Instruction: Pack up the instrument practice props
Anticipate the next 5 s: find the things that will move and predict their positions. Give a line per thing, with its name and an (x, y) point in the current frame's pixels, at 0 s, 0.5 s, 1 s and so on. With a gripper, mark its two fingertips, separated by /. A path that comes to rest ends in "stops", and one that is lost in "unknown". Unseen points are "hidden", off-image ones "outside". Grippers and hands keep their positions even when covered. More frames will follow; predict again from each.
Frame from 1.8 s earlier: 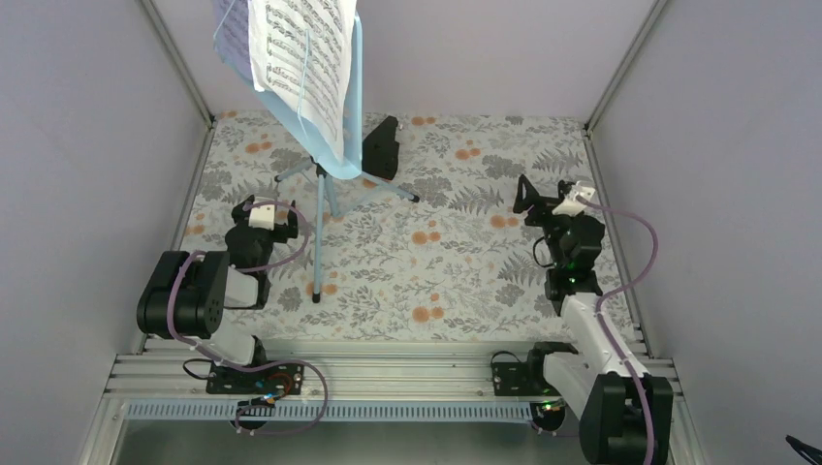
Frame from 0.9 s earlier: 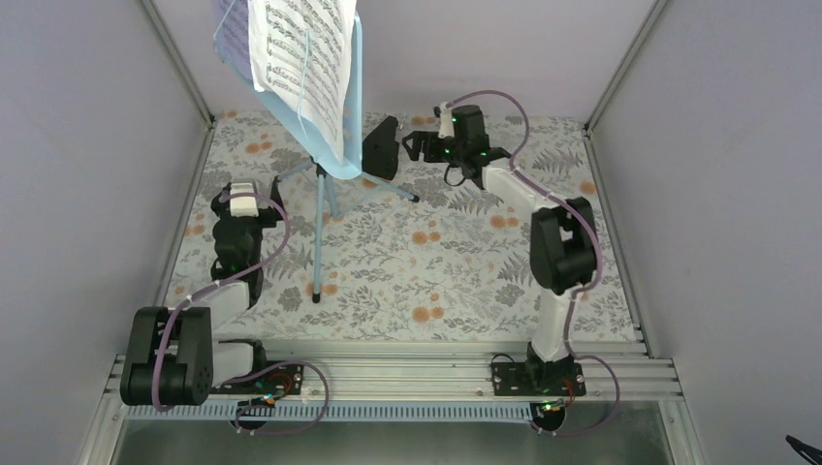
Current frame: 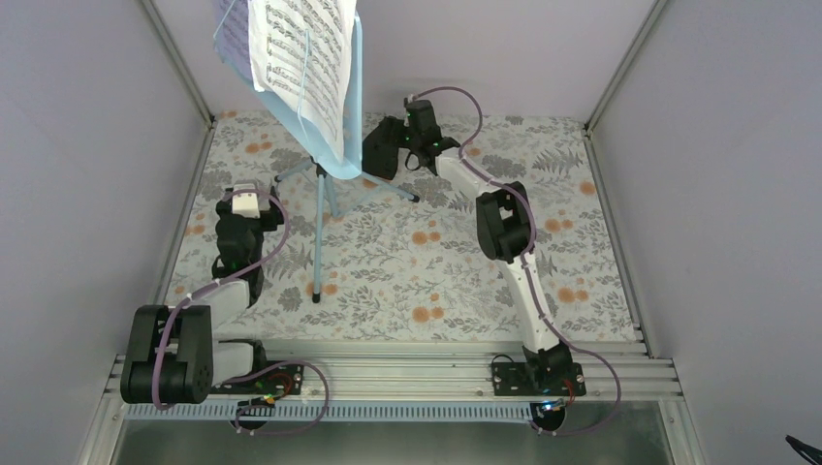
light blue music stand with sheet music: (310, 113) (310, 113) (310, 113) (310, 113) (310, 113) (310, 113) (310, 113) (308, 114) (280, 100) (254, 87) (254, 87)
black pyramid metronome: (380, 150) (379, 151) (379, 153) (381, 156) (383, 159) (384, 161) (393, 165) (423, 172) (437, 196) (447, 217) (447, 217)
robot's left gripper: (236, 190)/(273, 187) (237, 189)/(276, 187) (241, 189)/(280, 187) (241, 189)/(280, 188) (242, 189)/(282, 188) (254, 185)/(291, 185) (310, 183)/(333, 193) (331, 192)/(335, 194) (301, 182)/(305, 183) (283, 168)/(292, 168) (250, 161)/(284, 158)
robot's right gripper: (380, 126)/(408, 131) (363, 144)/(395, 146) (363, 148)/(395, 148) (387, 153)/(421, 151) (365, 146)/(394, 128) (367, 167)/(388, 141) (375, 169)/(398, 144) (408, 175)/(437, 157) (429, 196)/(461, 184) (432, 224)/(467, 215) (476, 189)/(510, 190)

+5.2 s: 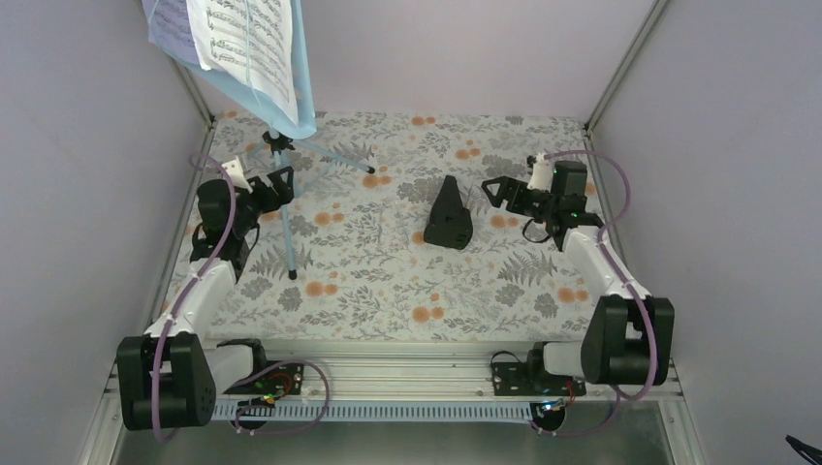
black pyramid metronome: (447, 217) (447, 217) (447, 217) (446, 220) (442, 233) (437, 252) (435, 262) stops
robot's left gripper: (259, 178)/(290, 168) (233, 149)/(277, 149) (223, 174)/(271, 176) (274, 160)/(315, 166) (304, 166)/(345, 178) (361, 212)/(397, 226) (362, 224)/(399, 231) (333, 201)/(374, 206) (302, 174)/(346, 184) (289, 177)/(334, 185) (284, 178)/(330, 185)
robot's right gripper: (483, 184)/(509, 191) (468, 177)/(487, 182) (462, 179)/(475, 182) (458, 195)/(464, 196) (452, 204)/(454, 204) (445, 235)/(448, 235) (438, 235)/(465, 233) (431, 181)/(468, 176) (393, 218)/(429, 206) (409, 233)/(444, 223) (413, 233)/(443, 227)

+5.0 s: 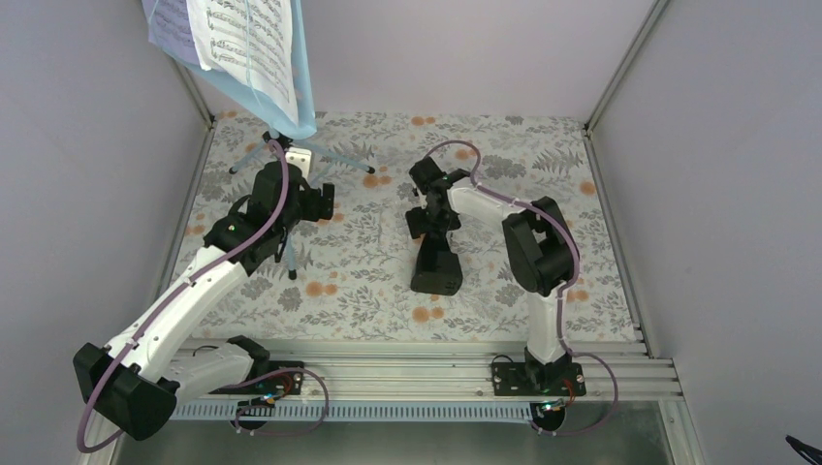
robot's left gripper: (284, 178)/(330, 185) (294, 181)/(340, 188) (354, 207)/(392, 212) (340, 209)/(379, 211) (346, 214)/(383, 216) (380, 228)/(412, 229) (380, 236)/(410, 236) (376, 234)/(407, 234) (382, 234)/(412, 234) (395, 232)/(422, 233) (409, 226)/(432, 232)
robot's right gripper: (414, 233)/(442, 227) (416, 226)/(433, 223) (411, 225)/(435, 219) (424, 252)/(460, 247) (424, 272)/(459, 268) (424, 259)/(456, 255) (441, 221)/(469, 222) (440, 236)/(443, 236) (445, 235)/(446, 234) stops

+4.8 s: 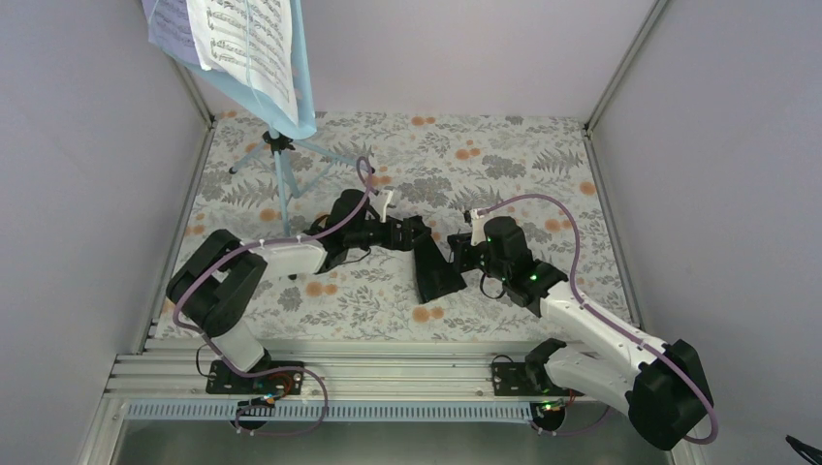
black pyramid metronome: (434, 267) (435, 268) (438, 272) (436, 283) (434, 294) (427, 288) (428, 288) (428, 288) (427, 293) (432, 287) (439, 264)
robot's left gripper: (408, 226)/(430, 231) (410, 229)/(432, 235) (418, 225)/(428, 230) (423, 226)/(430, 236) (432, 248)/(440, 266) (419, 246)/(439, 280) (371, 207)/(402, 234) (349, 182)/(380, 207) (355, 192)/(382, 218) stops
robot's right gripper: (448, 238)/(450, 238) (448, 239)/(449, 238) (448, 239)/(449, 238) (433, 225)/(468, 216) (426, 241)/(449, 216) (428, 248)/(450, 218) (444, 224)/(473, 214) (414, 268)/(420, 241) (409, 281)/(415, 256) (417, 264)/(427, 250) (433, 231)/(449, 227)

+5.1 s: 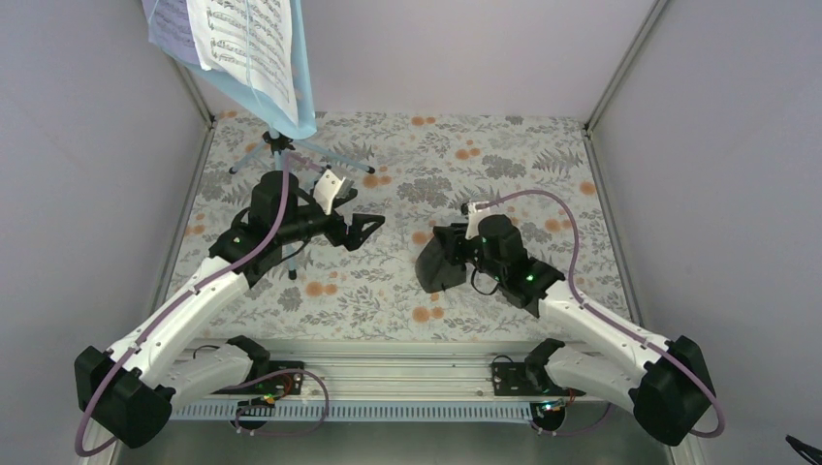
black pyramid metronome: (441, 261) (442, 260) (443, 259) (434, 263) (404, 274) (403, 274) (402, 274) (403, 286) (405, 295) stops
robot's left gripper: (356, 192)/(383, 219) (353, 191)/(380, 217) (324, 164)/(362, 187) (310, 155)/(353, 175) (310, 157)/(352, 176) (309, 161)/(351, 180) (313, 162)/(354, 182) stops
robot's right gripper: (435, 228)/(451, 226) (443, 196)/(482, 198) (496, 223)/(517, 234) (472, 248)/(479, 252) (428, 289)/(435, 291) (436, 220)/(451, 221) (404, 235)/(414, 235) (417, 275)/(424, 276) (419, 242)/(440, 227) (383, 280)/(403, 249) (388, 273)/(403, 255)

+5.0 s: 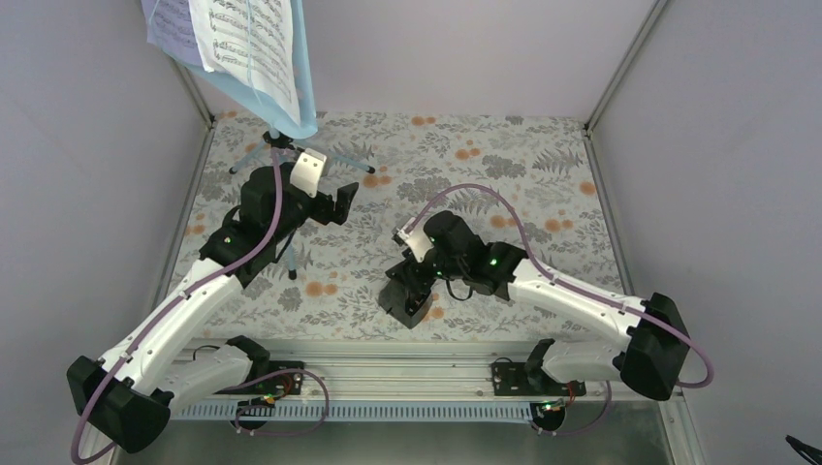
black pyramid metronome: (406, 295) (428, 283) (428, 259) (428, 252) (428, 248) (427, 248) (423, 248) (416, 248) stops
robot's right gripper: (388, 273)/(403, 255) (423, 249)/(445, 242) (430, 222)/(451, 223) (421, 207)/(459, 211) (453, 227)/(488, 222) (441, 266)/(462, 259) (435, 270)/(453, 264) (411, 277)/(426, 268) (423, 261)/(448, 236) (405, 244)/(428, 212) (406, 240)/(430, 210)

